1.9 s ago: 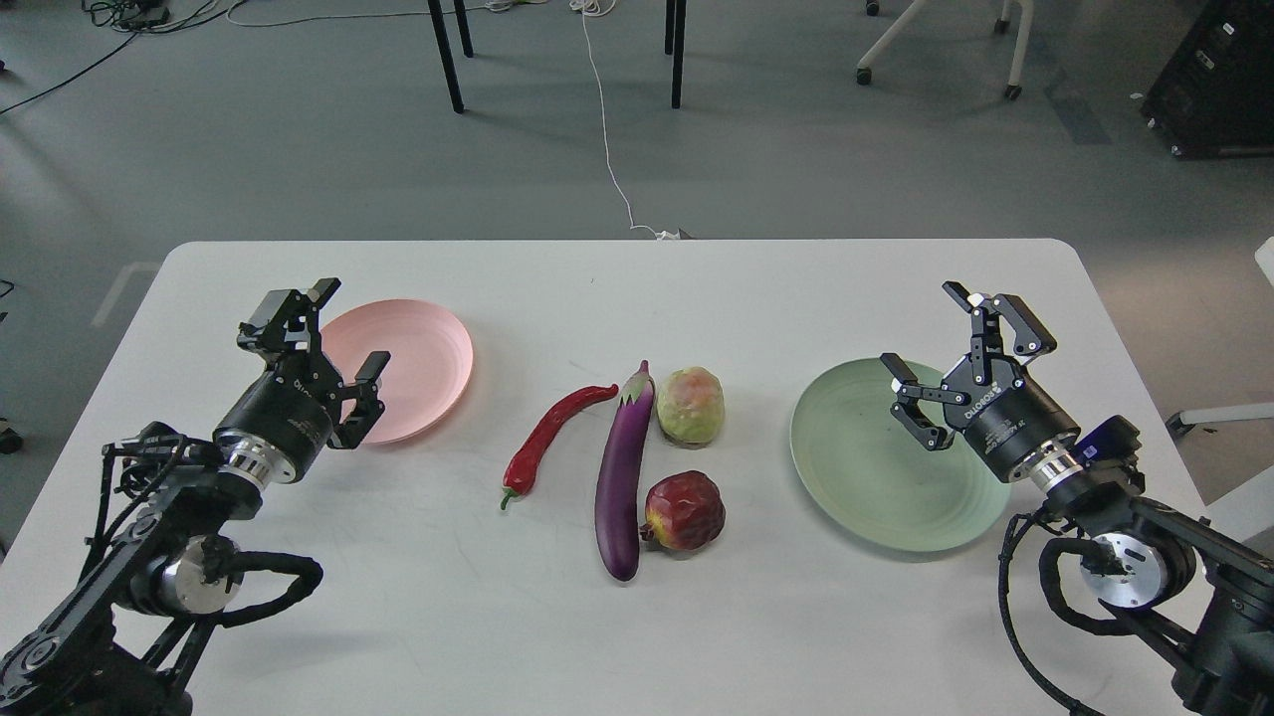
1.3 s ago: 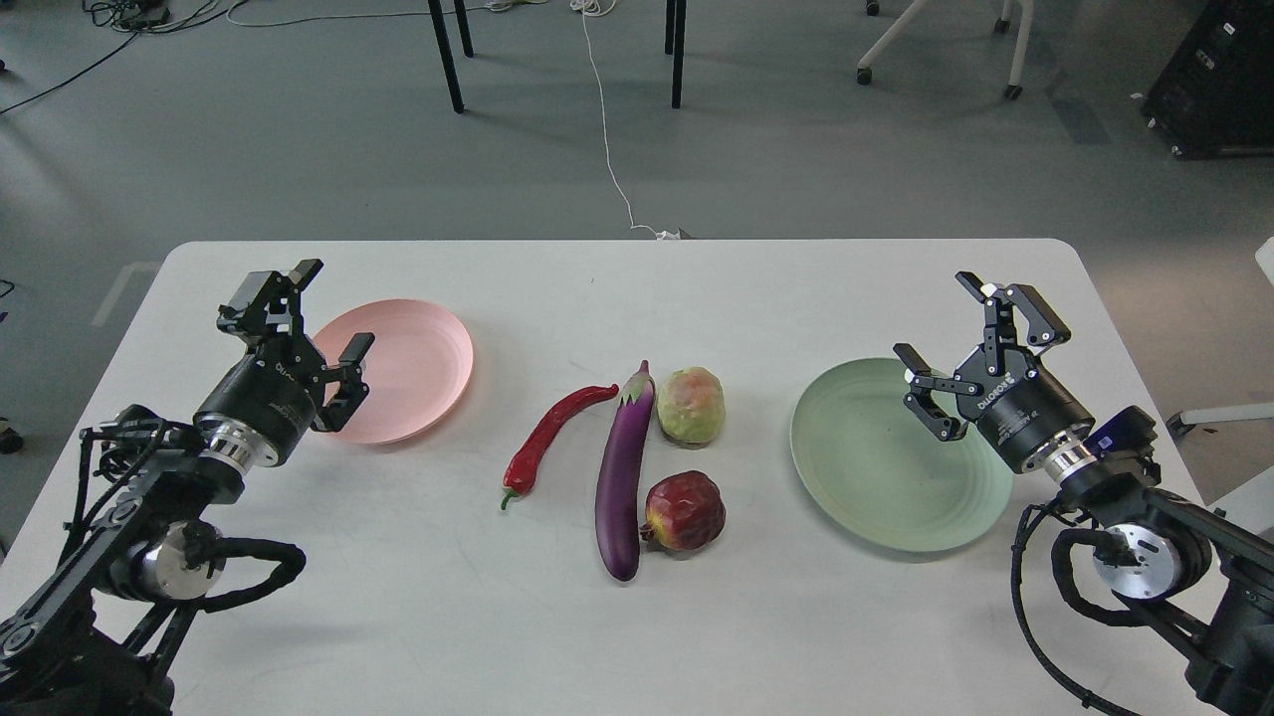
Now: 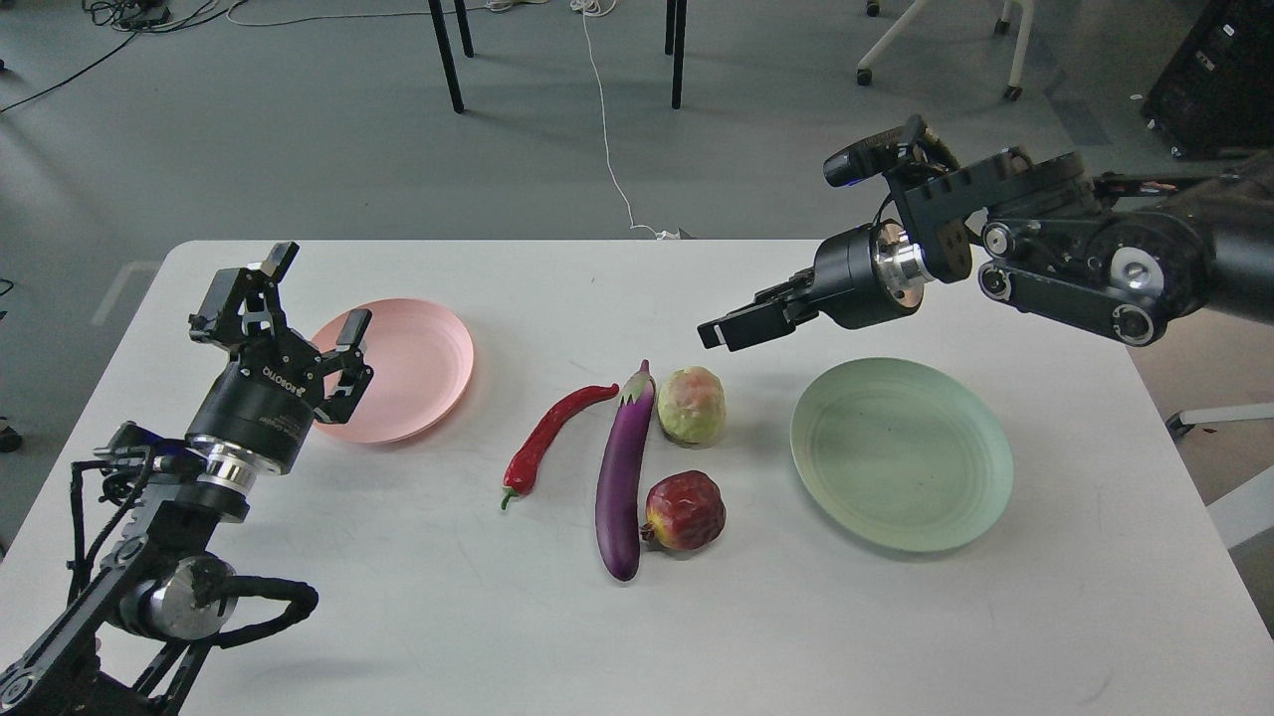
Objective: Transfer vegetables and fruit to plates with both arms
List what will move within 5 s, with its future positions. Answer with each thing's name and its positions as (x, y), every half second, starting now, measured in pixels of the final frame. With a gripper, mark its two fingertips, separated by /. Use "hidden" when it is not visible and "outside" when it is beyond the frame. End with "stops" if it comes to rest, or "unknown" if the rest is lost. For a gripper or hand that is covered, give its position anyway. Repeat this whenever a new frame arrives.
green-pink round fruit: (691, 406) (691, 406) (691, 406) (691, 404) (732, 364) (831, 360) (930, 401) (938, 424) stops
robot's left gripper: (298, 248)/(370, 309) (295, 240)/(369, 301) (294, 239)/(369, 300) (290, 235)/(366, 296) (283, 230)/(361, 292) (283, 227)/(361, 289) (287, 234)/(365, 296) (288, 236)/(367, 298) (283, 242)/(363, 304) stops
robot's right gripper: (704, 342)/(757, 311) (672, 382)/(720, 336) (663, 408)/(710, 364) (672, 423)/(715, 380) (683, 407)/(704, 385) (849, 357)/(873, 333) (911, 419)/(958, 376) (842, 390)/(887, 342) (704, 478)/(739, 420) (662, 517)/(696, 460) (662, 526)/(682, 495)

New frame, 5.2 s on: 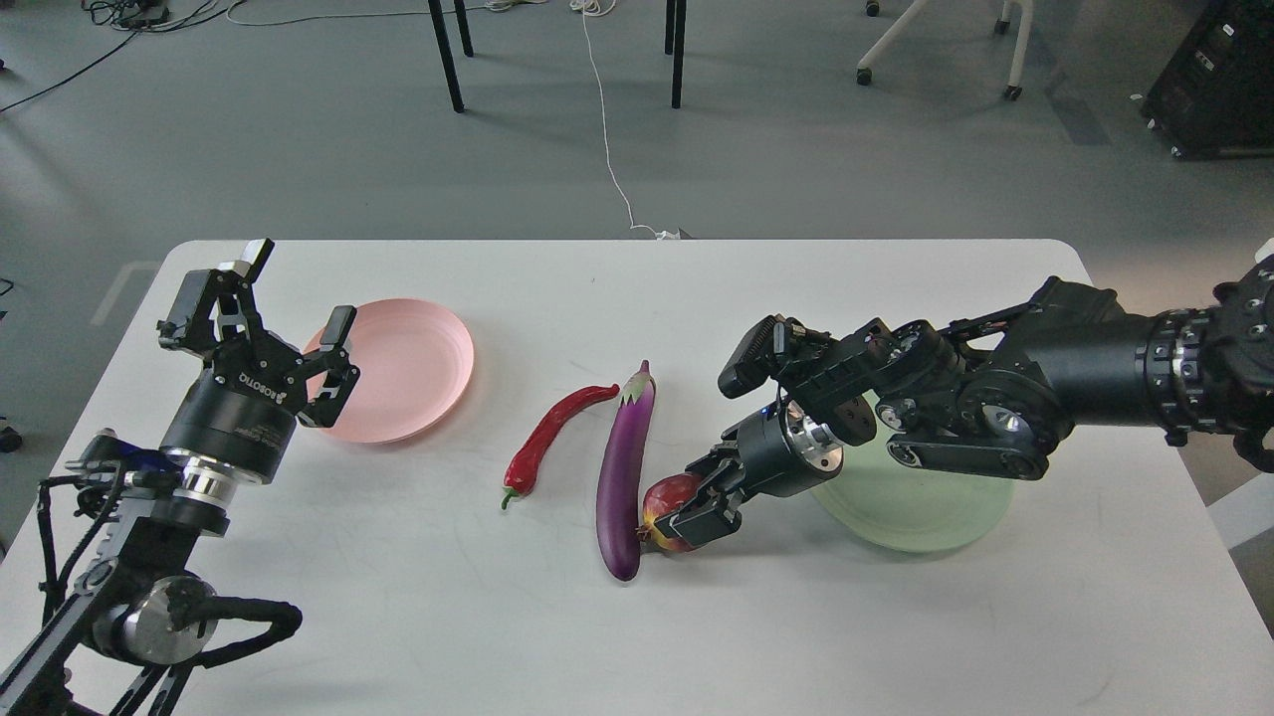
red pomegranate: (681, 513) (806, 425) (903, 462) (908, 471) (897, 466) (916, 467) stops
red chili pepper: (549, 434) (549, 434) (549, 434) (549, 434) (549, 434) (549, 434) (549, 434) (549, 433) (545, 428) (421, 318) (359, 357)
robot's left gripper: (273, 244)/(354, 305) (274, 243)/(355, 304) (275, 243)/(357, 304) (277, 240)/(358, 302) (403, 273)/(425, 331) (568, 432)/(517, 387) (582, 445)/(540, 391) (570, 446)/(560, 434) (559, 429)/(555, 424) (426, 314)/(418, 309) (373, 351)/(319, 331)
robot's right gripper: (668, 521)/(688, 489) (817, 426)/(839, 392) (878, 474)/(918, 423) (817, 286)/(865, 291) (950, 192)/(902, 264) (962, 219)/(912, 288) (972, 220)/(921, 290) (970, 227)/(921, 296) stops

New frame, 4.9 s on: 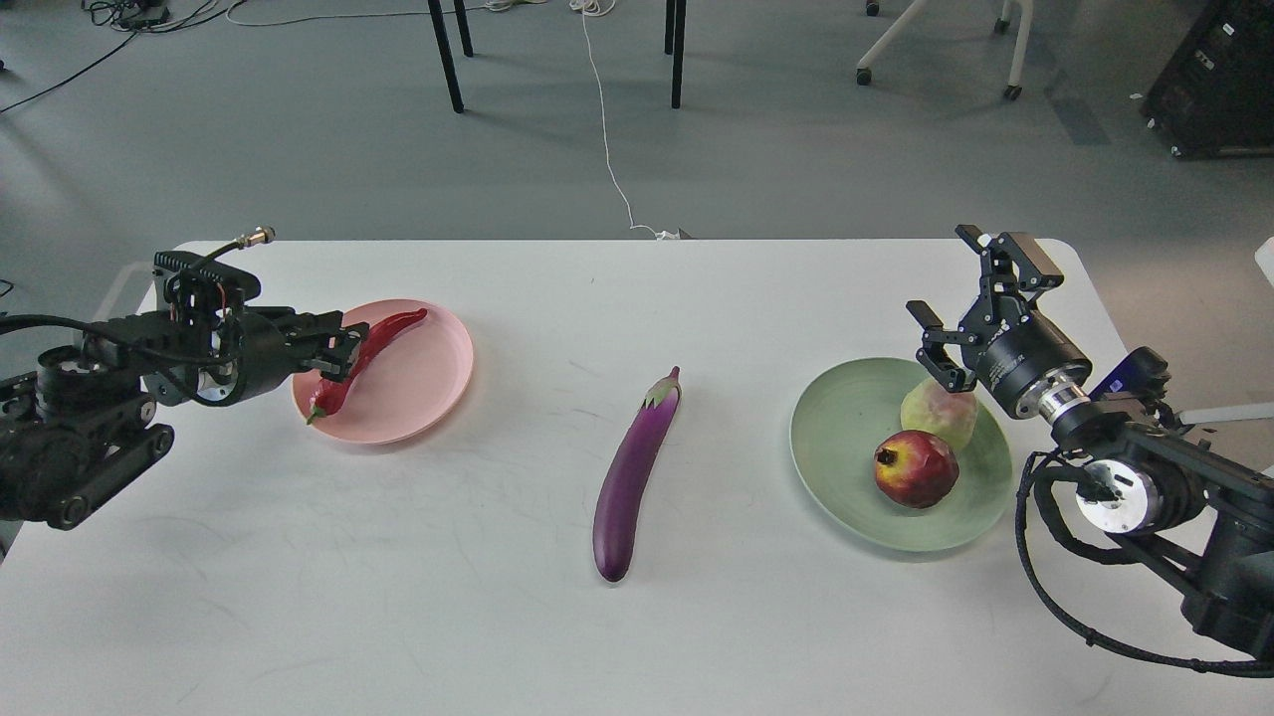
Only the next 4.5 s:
long purple eggplant: (631, 475) (631, 475) (631, 475) (632, 474) (614, 454) (445, 346) (364, 364) (353, 375) stops
robot's left gripper: (375, 348)/(322, 329) (503, 320)/(453, 287) (659, 447)/(613, 406) (667, 484)/(622, 448) (638, 470)/(633, 466) (460, 343)/(452, 341) (382, 375)/(345, 370) (388, 366)/(325, 357) (462, 198)/(436, 244) (377, 207)/(418, 272)
robot's right gripper: (961, 229)/(913, 299) (962, 228)/(914, 297) (967, 236)/(920, 305) (969, 235)/(921, 304) (970, 234)/(922, 303) (968, 234)/(920, 303) (966, 233)/(918, 302) (963, 234)/(915, 303) (980, 212)/(929, 281) (972, 190)/(916, 261)

